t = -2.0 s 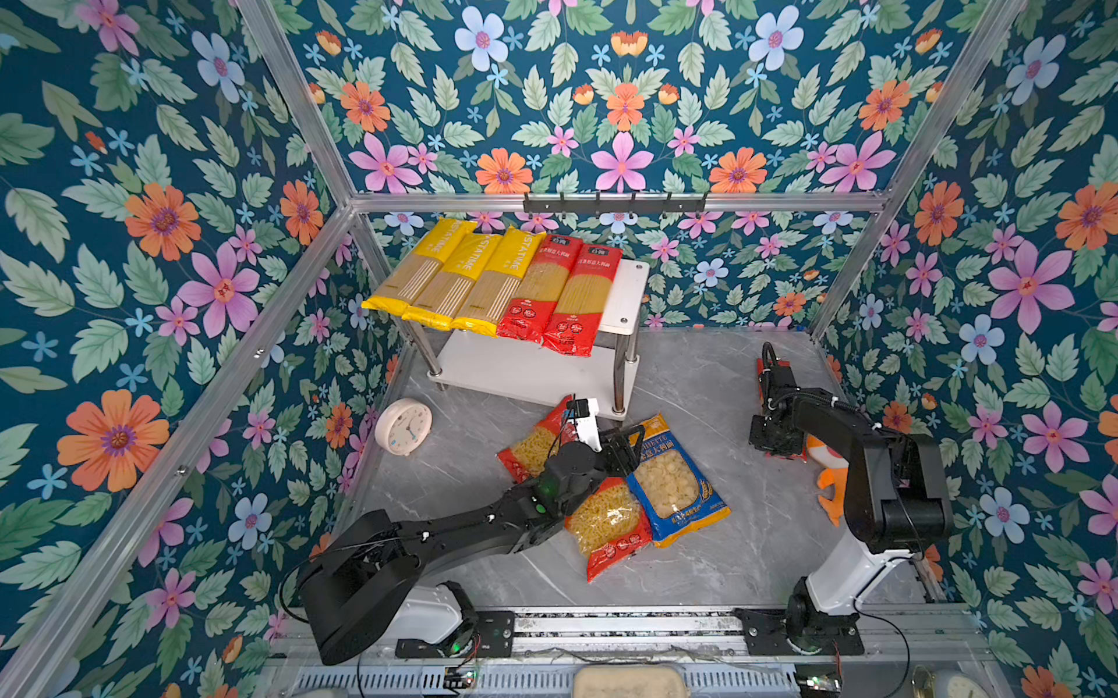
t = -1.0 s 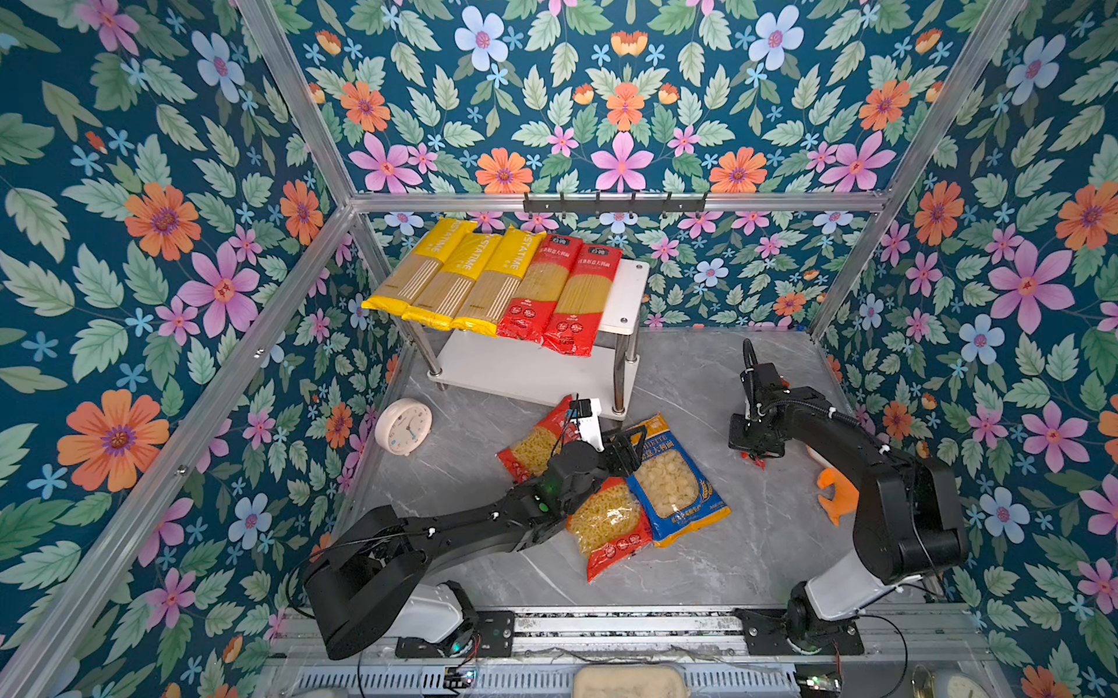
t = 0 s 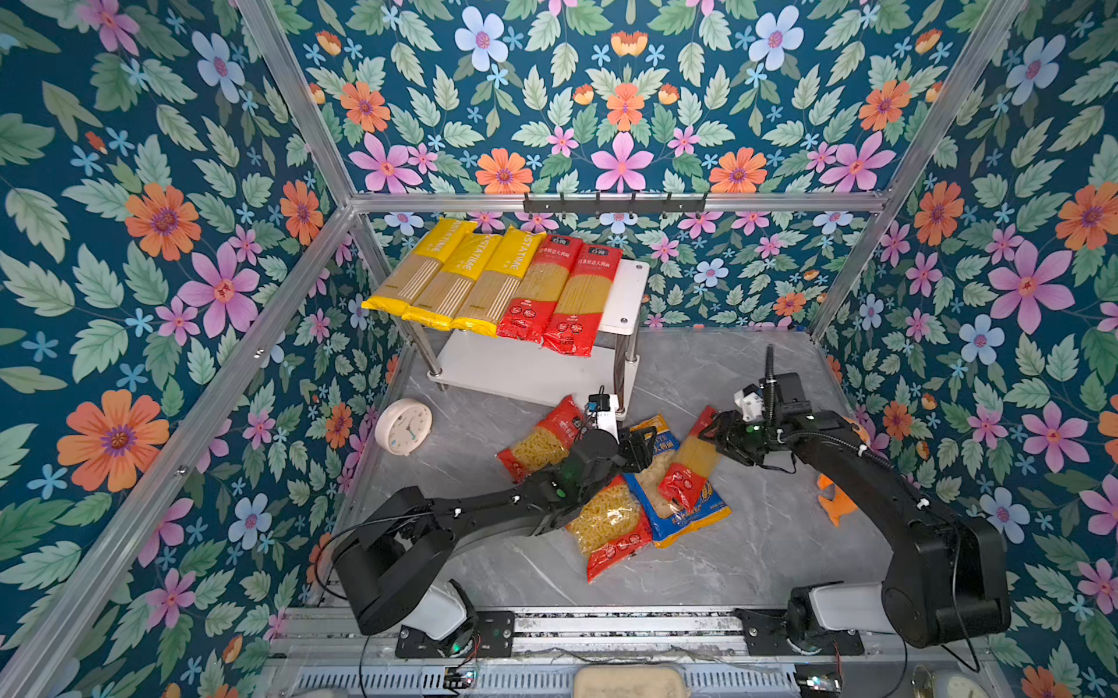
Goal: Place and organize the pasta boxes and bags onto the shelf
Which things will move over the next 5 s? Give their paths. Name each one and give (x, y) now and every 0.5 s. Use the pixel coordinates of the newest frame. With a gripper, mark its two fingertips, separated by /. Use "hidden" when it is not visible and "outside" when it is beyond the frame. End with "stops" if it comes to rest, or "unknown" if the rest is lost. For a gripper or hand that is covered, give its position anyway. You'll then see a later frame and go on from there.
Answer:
red spaghetti pack: (692, 459) (696, 457) (696, 456) (699, 441) (700, 423) (696, 402) (693, 394) (690, 394) (691, 391) (689, 375) (684, 357)
robot's left gripper: (630, 431)/(655, 430) (653, 447)/(679, 452) (657, 459)/(681, 463) (653, 447)/(677, 450) (651, 429)/(674, 436) (677, 423)/(692, 434) (688, 421)/(691, 425) (685, 425)/(687, 428) (687, 421)/(690, 426) (662, 425)/(669, 434) (651, 413)/(655, 417)
robot's right gripper: (699, 436)/(715, 449) (715, 436)/(725, 459) (699, 431)/(703, 442) (705, 421)/(706, 426) (709, 379)/(710, 382) (699, 365)/(700, 365) (695, 359)/(695, 359) (698, 382)/(698, 383) (690, 380)/(690, 380) (686, 362)/(686, 363) (684, 342)/(684, 343)

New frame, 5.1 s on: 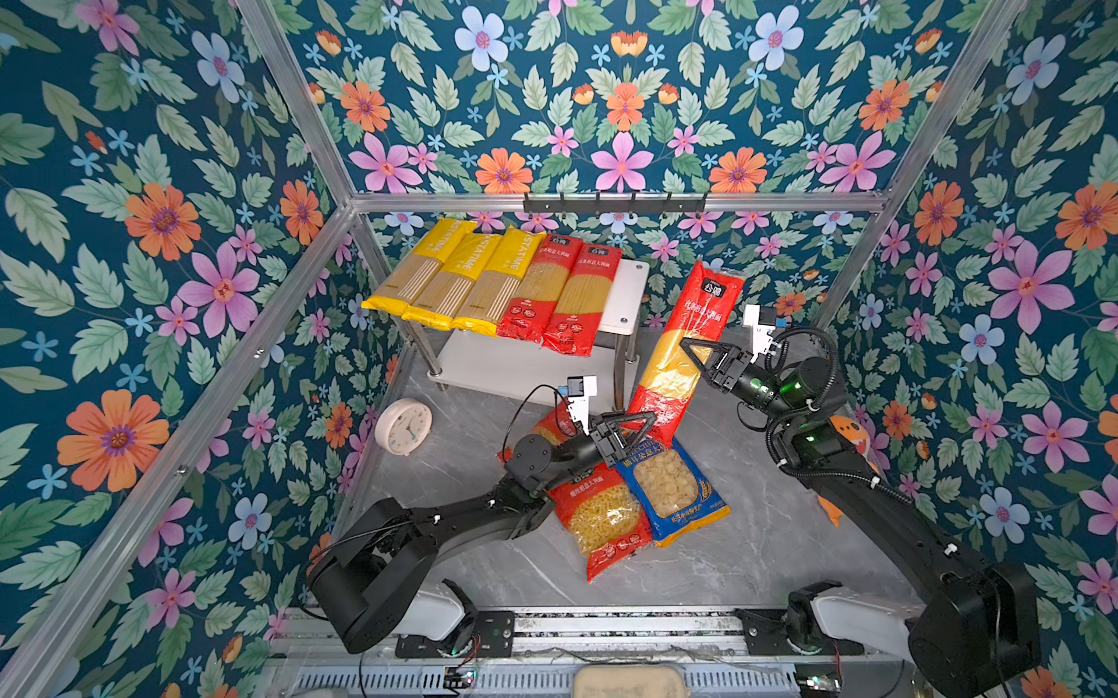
red spaghetti pack: (683, 354) (678, 351) (673, 346) (646, 331) (629, 308) (623, 305) stops
robot's left gripper: (650, 412)/(654, 415) (652, 403)/(656, 405) (647, 395)/(648, 395) (627, 369)/(628, 368) (613, 338)/(613, 335) (605, 339)/(606, 336) (607, 335)/(607, 331) (597, 345)/(600, 326) (600, 360)/(605, 342) (607, 373)/(615, 364) (608, 386)/(617, 378)
robot's right gripper: (684, 340)/(684, 342) (679, 335)/(679, 337) (678, 331)/(679, 336) (687, 331)/(689, 336) (688, 340)/(691, 346) (686, 342)/(690, 347) (687, 343)/(691, 348) (686, 343)/(690, 348) (678, 335)/(683, 341) (660, 316)/(666, 323) (650, 299)/(655, 304)

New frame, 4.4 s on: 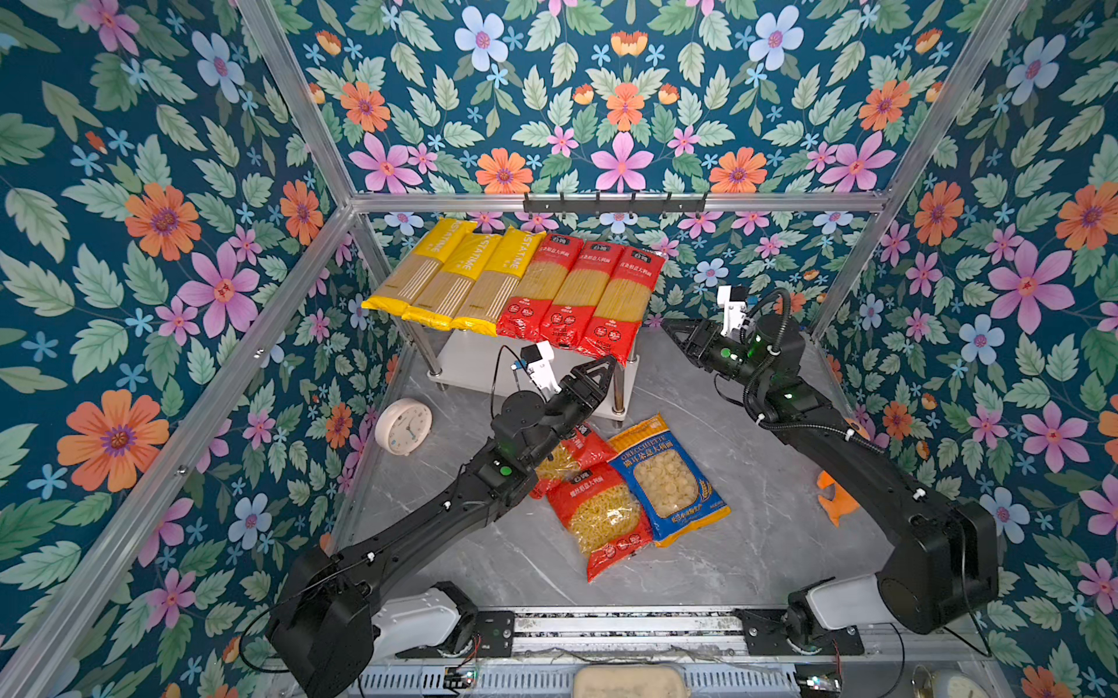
robot's left gripper: (606, 369)/(614, 358) (607, 385)/(616, 377) (610, 388)/(619, 381) (611, 389)/(620, 381) (613, 393)/(622, 386) (602, 409)/(616, 404) (579, 440)/(597, 435) (538, 464)/(562, 458) (515, 477)/(539, 466) (486, 483)/(513, 467) (482, 484)/(502, 460)
robot's right gripper: (663, 321)/(669, 328) (651, 301)/(656, 307) (643, 295)/(645, 298) (640, 291)/(643, 294) (642, 294)/(649, 303) (655, 318)/(663, 327) (655, 404)/(665, 413) (597, 485)/(614, 487) (568, 476)/(586, 483) (565, 460)/(580, 472) (556, 455)/(557, 456)

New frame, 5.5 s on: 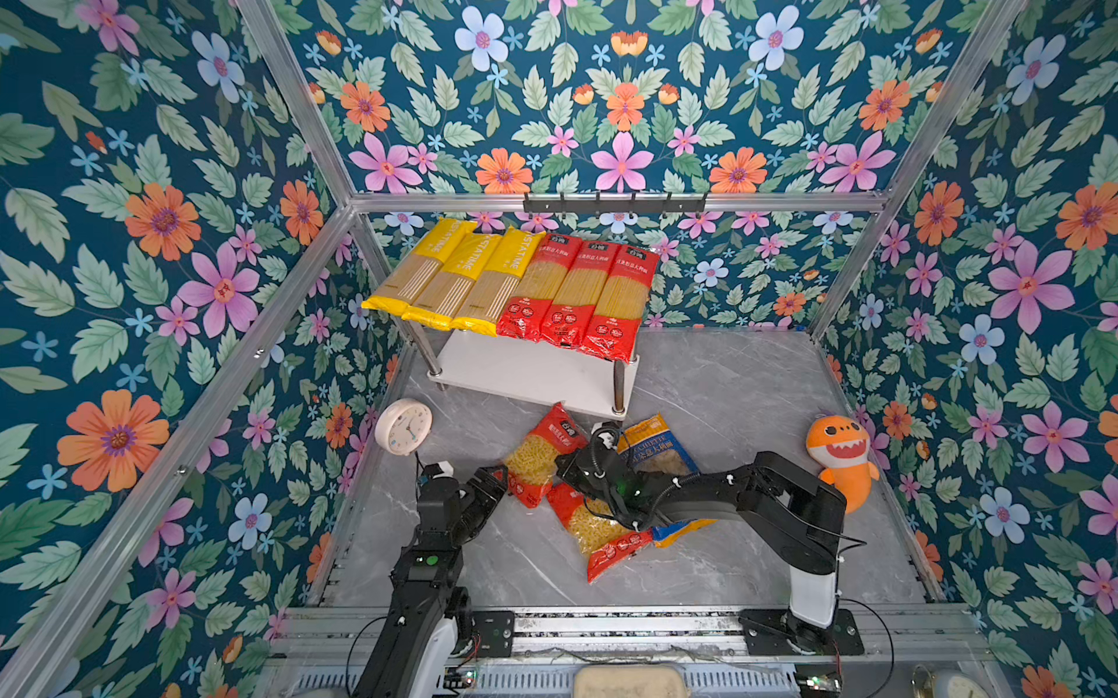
red macaroni bag: (542, 455) (539, 457) (537, 451) (533, 436) (530, 420) (530, 407) (529, 396) (522, 399) (526, 403) (525, 402) (514, 389)
robot's left gripper: (491, 495)/(506, 469) (499, 506)/(512, 481) (503, 490)/(514, 466) (502, 481)/(511, 459) (499, 474)/(507, 451) (497, 461)/(503, 439) (499, 457)/(507, 435) (502, 432)/(507, 414) (508, 423)/(509, 412) (510, 422)/(510, 419) (499, 398)/(500, 397)
robot's right gripper: (559, 458)/(560, 459) (557, 453)/(572, 466) (553, 454)/(556, 456) (546, 441)/(547, 442) (544, 414)/(546, 415) (542, 401)/(543, 402) (542, 389)/(543, 390) (535, 390)/(536, 391) (538, 385)/(544, 394) (541, 394)/(542, 396) (525, 374)/(526, 374)

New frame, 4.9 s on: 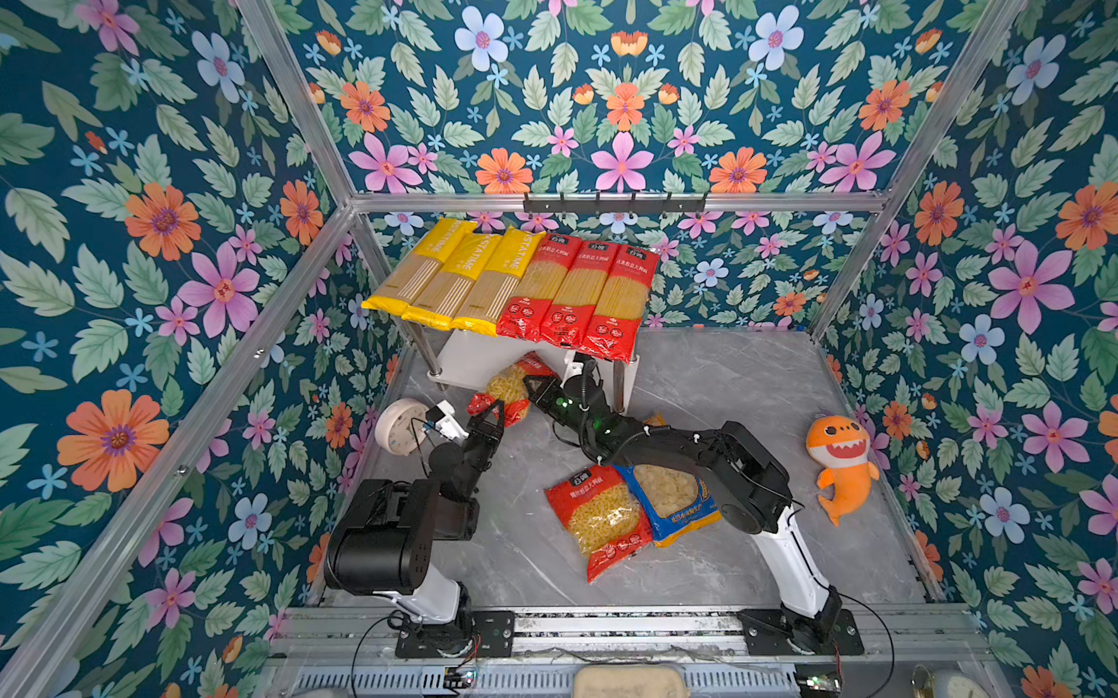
red macaroni bag: (514, 389) (517, 387) (521, 384) (506, 375) (499, 371) (498, 378) (498, 384) (502, 379) (503, 366) (496, 356) (487, 354)
robot's left gripper: (500, 403)/(501, 402) (501, 409)/(502, 408) (501, 392)/(503, 391) (484, 368)/(485, 368) (473, 370)/(475, 369) (484, 405)/(492, 398) (481, 420)/(492, 401) (484, 400)/(486, 395) (484, 369)/(484, 369) (476, 339)/(477, 339) (468, 362)/(468, 362)
robot's right gripper: (526, 377)/(527, 378) (529, 387)/(539, 395) (539, 429)/(552, 438) (559, 450)/(572, 459) (553, 447)/(565, 455) stops

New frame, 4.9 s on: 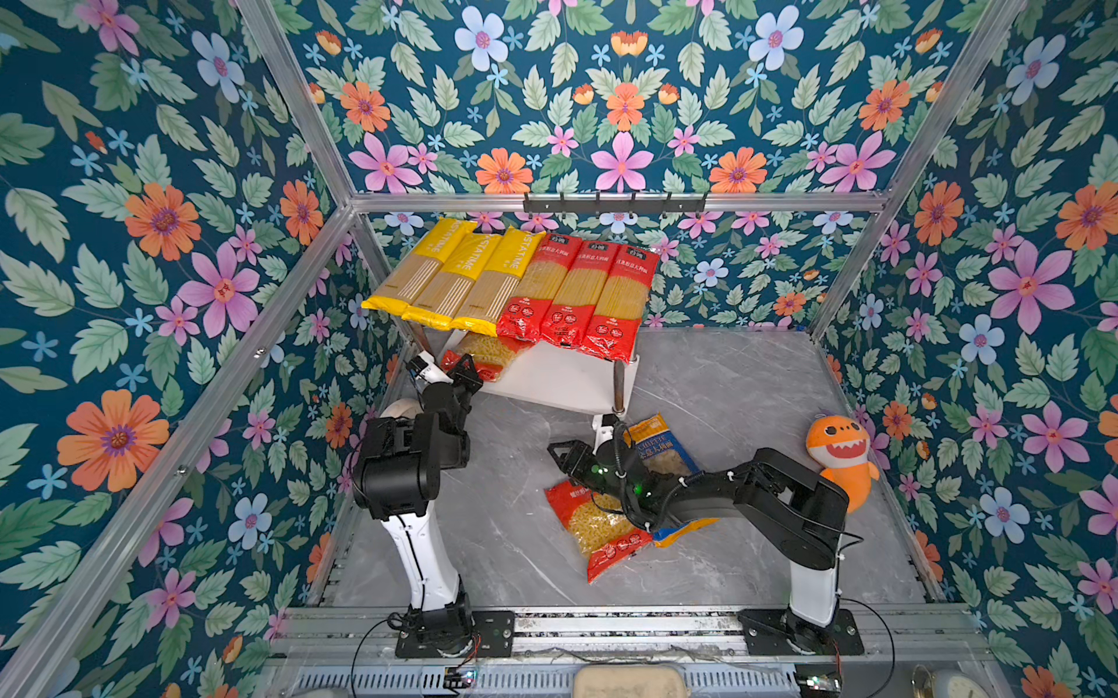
red fusilli bag: (599, 520) (599, 520) (599, 520) (599, 520) (599, 520) (599, 520) (578, 522) (558, 524) (544, 521) (542, 494) (536, 443)
robot's left gripper: (466, 355)/(466, 355) (467, 370)/(467, 370) (467, 359)/(467, 359) (458, 359)/(459, 357) (454, 382)/(466, 365) (497, 418)/(516, 402) (494, 466)/(522, 453) (489, 516)/(517, 496) (516, 511)/(526, 502) (524, 477)/(525, 476) (512, 418)/(514, 418)
robot's right gripper: (551, 446)/(562, 455) (546, 443)/(558, 452) (544, 442)/(555, 451) (543, 445)/(554, 454) (568, 459)/(582, 466) (612, 492)/(633, 491) (569, 520)/(591, 520) (569, 509)/(596, 515) (556, 508)/(568, 511) (560, 485)/(563, 485) (550, 430)/(553, 429)

